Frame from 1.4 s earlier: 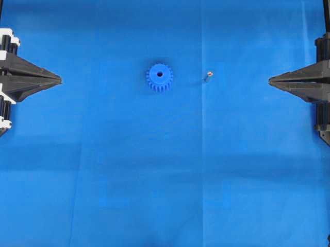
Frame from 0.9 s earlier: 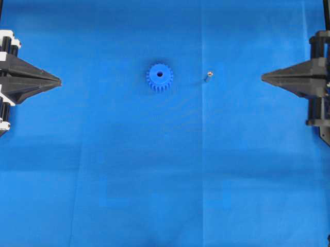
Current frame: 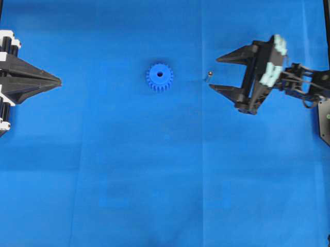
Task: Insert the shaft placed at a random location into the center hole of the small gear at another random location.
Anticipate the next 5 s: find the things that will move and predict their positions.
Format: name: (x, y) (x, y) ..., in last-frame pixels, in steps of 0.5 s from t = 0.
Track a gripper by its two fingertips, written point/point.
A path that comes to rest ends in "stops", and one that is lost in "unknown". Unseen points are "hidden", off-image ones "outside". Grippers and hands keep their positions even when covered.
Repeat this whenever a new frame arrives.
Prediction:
small metal shaft: (209, 77) (209, 77) (209, 77) (210, 76) (210, 72) (198, 69) (185, 70) (173, 70) (160, 70) (159, 66) (160, 68)
robot's right gripper: (207, 86)/(216, 61) (200, 87)/(209, 66) (203, 77)/(204, 74) (204, 76)/(205, 73) (204, 73)/(205, 70) (190, 69)/(192, 66) (155, 68)/(156, 65) (152, 69)/(153, 66) (152, 70)/(153, 67) (151, 66)/(152, 63) (151, 64)/(152, 61)

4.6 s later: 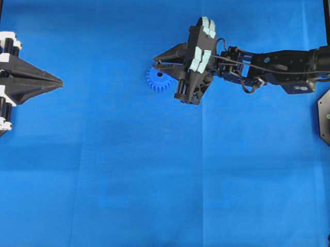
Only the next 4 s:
small metal shaft: (159, 65) (160, 68) (160, 70) (161, 72) (161, 74) stops
robot's right gripper: (151, 65)/(152, 62) (152, 65)/(153, 62) (152, 70)/(154, 67) (152, 71)/(153, 68) (154, 74)/(155, 71) (153, 75)/(154, 72) (148, 89)/(159, 61) (145, 84)/(155, 56) (146, 79)/(156, 50)

